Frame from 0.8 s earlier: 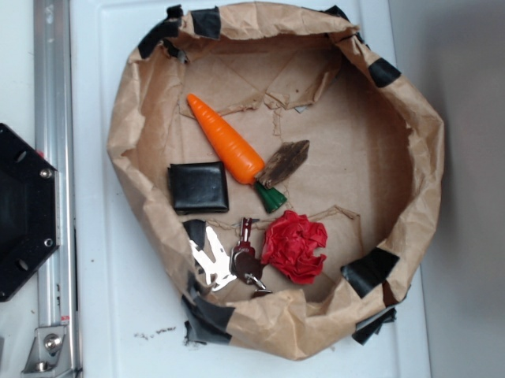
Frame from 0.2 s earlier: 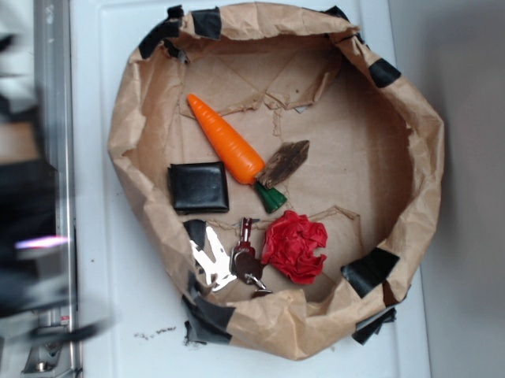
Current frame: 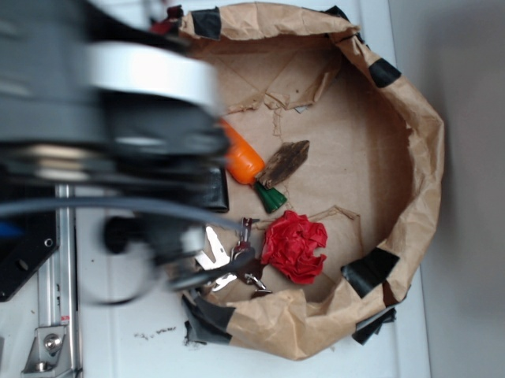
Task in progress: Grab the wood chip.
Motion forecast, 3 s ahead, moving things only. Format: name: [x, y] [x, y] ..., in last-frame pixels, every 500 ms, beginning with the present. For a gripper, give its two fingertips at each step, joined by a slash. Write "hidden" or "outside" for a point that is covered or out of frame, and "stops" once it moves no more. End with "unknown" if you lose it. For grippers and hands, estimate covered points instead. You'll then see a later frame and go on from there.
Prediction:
robot's right gripper: [156, 128]/[185, 218] [253, 130]/[292, 196] [267, 116]/[309, 172] [266, 129]/[302, 178] [281, 139]/[305, 173] [285, 134]/[297, 175] [304, 113]/[313, 166]

